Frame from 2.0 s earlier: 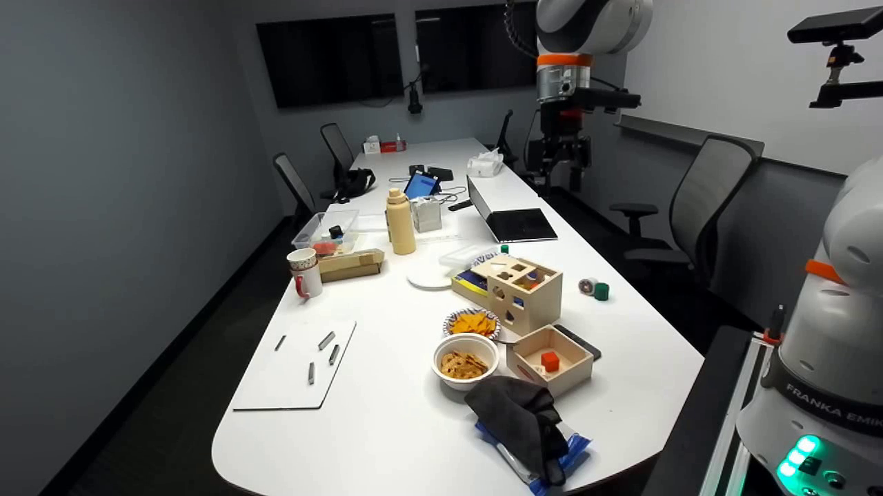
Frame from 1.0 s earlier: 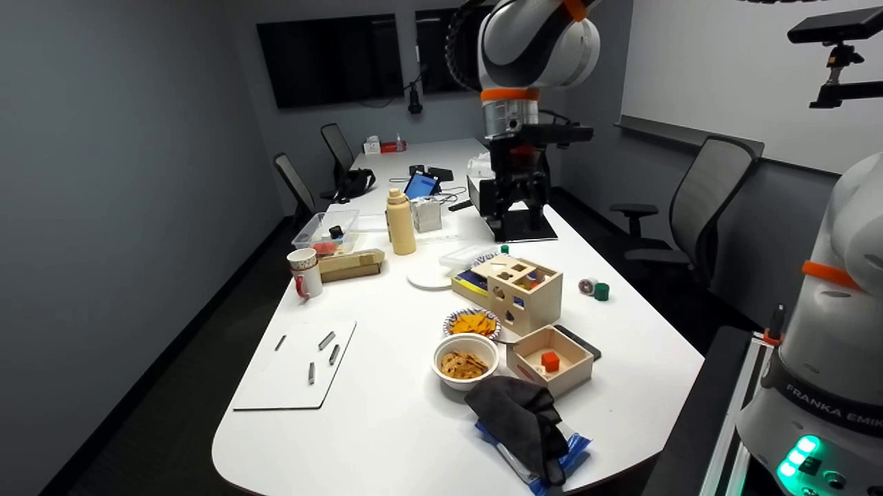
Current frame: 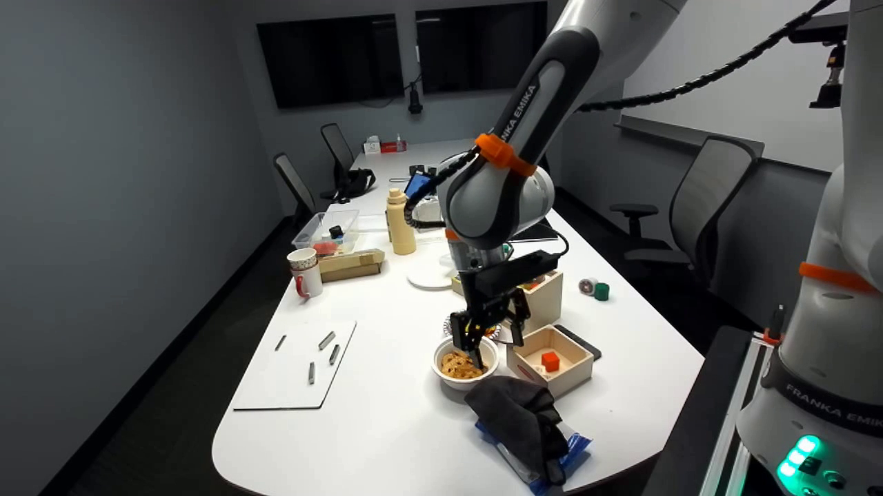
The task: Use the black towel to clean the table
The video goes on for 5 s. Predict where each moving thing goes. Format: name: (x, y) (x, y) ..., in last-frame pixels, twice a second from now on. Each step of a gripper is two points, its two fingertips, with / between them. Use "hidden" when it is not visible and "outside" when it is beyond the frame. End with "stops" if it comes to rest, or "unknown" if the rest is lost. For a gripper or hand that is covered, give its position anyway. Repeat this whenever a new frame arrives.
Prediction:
black towel: (520, 422) (520, 422) (520, 422) (524, 423) (520, 414) (516, 376) (534, 312) (577, 298) (596, 292) (597, 293) (601, 298)
gripper: (517, 343)/(480, 364) (522, 372)/(487, 394) (524, 387)/(489, 408) (516, 403)/(498, 414) (504, 402)/(501, 404) (493, 364)/(490, 366) (518, 294)/(515, 296) (566, 279)/(562, 280) (586, 277)/(582, 279) stops

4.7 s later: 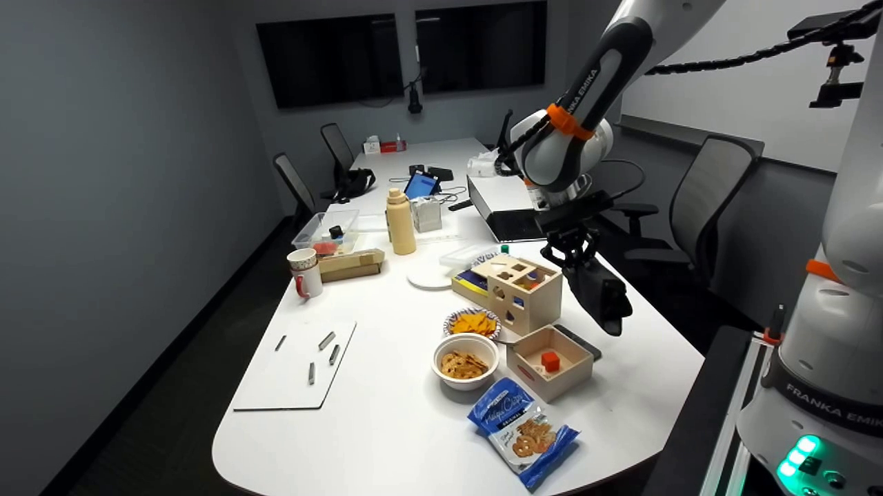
black towel: (597, 293) (603, 300) (608, 313) (621, 330) (625, 334) (618, 327) (611, 325) (616, 335) (637, 341) (637, 331) (618, 323)
gripper: (584, 278)/(581, 279) (588, 280)/(585, 281) (599, 299)/(595, 299) (610, 317)/(606, 318) (625, 319)/(621, 319) (614, 309)/(610, 308) (595, 315)/(592, 315) (600, 325)/(596, 325) (628, 332)/(624, 332) (628, 320)/(624, 320) (606, 313)/(603, 313)

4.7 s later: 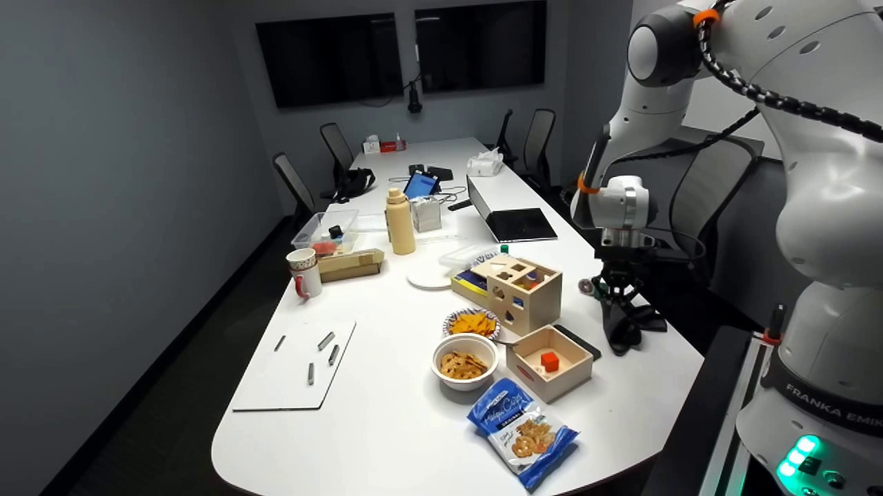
black towel: (629, 324) (608, 322) (621, 339) (640, 350) (643, 336) (626, 323) (615, 328) (609, 335) (629, 344) (643, 338) (634, 344)
gripper: (618, 315)/(615, 314) (597, 315)/(593, 315) (597, 328)/(593, 327) (626, 337)/(622, 336) (631, 324)/(627, 324) (614, 318)/(610, 317) (596, 319)/(592, 319) (596, 329)/(592, 328) (615, 338)/(612, 337) (632, 330)/(629, 329) (629, 321)/(625, 321)

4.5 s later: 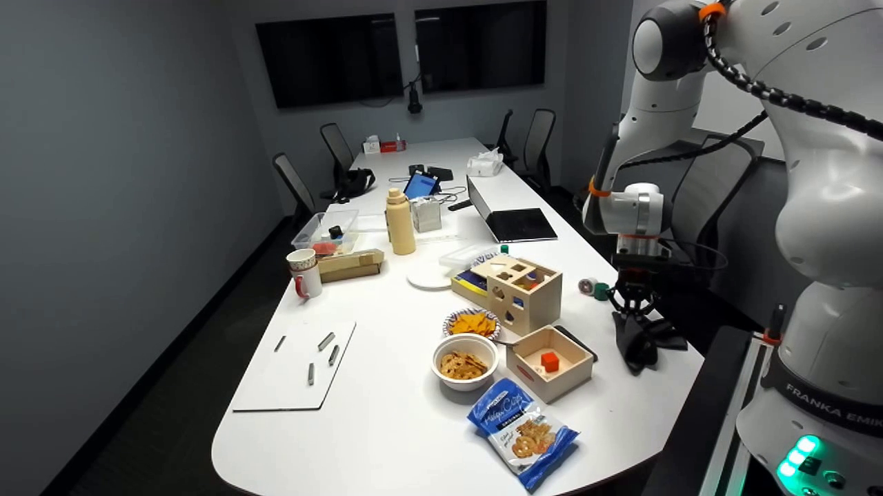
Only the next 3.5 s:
black towel: (644, 338) (633, 344) (622, 350) (609, 360) (593, 383) (569, 392) (544, 399) (531, 417)
gripper: (633, 330)/(629, 329) (628, 320)/(624, 320) (612, 323)/(609, 324) (588, 345)/(585, 347) (572, 372)/(571, 375) (549, 385)/(549, 388) (527, 392)/(526, 396) (521, 382)/(516, 404)

